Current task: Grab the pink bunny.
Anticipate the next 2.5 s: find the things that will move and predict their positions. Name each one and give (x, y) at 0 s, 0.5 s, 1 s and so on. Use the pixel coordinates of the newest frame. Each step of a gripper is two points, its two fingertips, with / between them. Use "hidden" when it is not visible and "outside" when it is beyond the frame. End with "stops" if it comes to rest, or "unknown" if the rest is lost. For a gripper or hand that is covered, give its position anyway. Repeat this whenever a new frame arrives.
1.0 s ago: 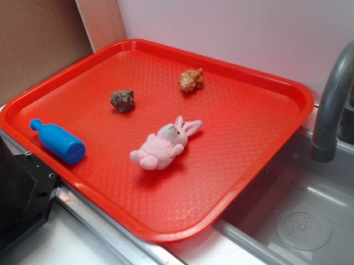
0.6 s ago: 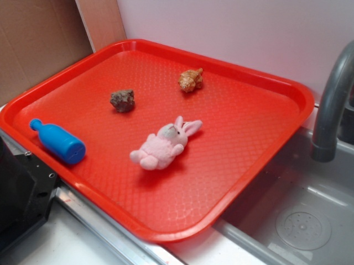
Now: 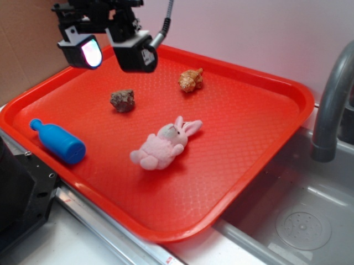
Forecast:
pink plush bunny: (163, 145) (163, 145) (163, 145) (154, 148) (110, 95) (70, 42)
robot's right gripper: (98, 67)/(141, 68) (99, 69)/(142, 70) (146, 120)/(190, 130) (161, 136)/(193, 142) (135, 115)/(158, 124) (90, 21)/(109, 29)

